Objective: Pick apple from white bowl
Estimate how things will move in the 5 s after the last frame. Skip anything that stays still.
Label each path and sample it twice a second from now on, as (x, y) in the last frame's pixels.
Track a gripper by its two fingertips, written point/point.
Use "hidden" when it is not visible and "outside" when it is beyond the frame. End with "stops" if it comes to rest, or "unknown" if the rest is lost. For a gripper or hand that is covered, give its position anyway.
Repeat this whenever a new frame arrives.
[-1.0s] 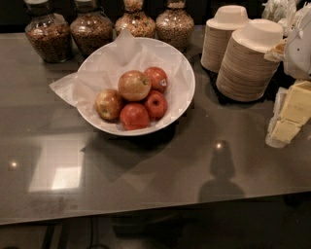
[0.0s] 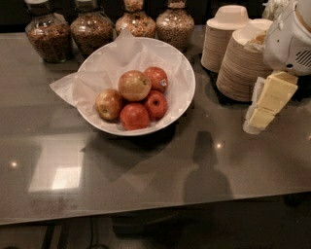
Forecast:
robot gripper with yellow fingers: (251, 130)/(248, 47) (235, 123)/(229, 42) (222, 121)/(219, 43) (201, 116)/(200, 44) (177, 110)/(176, 46) (165, 107)/(165, 44) (157, 106)/(155, 45) (149, 111)/(145, 52) (142, 114)/(138, 59) (139, 116)/(134, 63) (135, 115)/(131, 68)

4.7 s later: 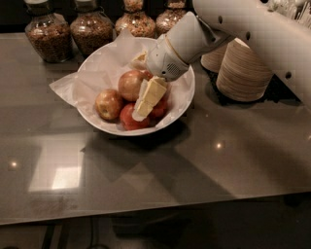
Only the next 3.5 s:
yellow-red apple: (135, 86) (134, 85) (133, 85) (132, 86) (131, 86) (134, 77) (136, 67) (138, 61)
robot gripper with yellow fingers: (138, 117)/(133, 65) (133, 113)/(131, 69) (130, 111)/(129, 71) (129, 109)/(129, 72) (128, 108)/(128, 73) (129, 99)/(128, 62) (130, 90)/(128, 51) (131, 85)/(128, 44)

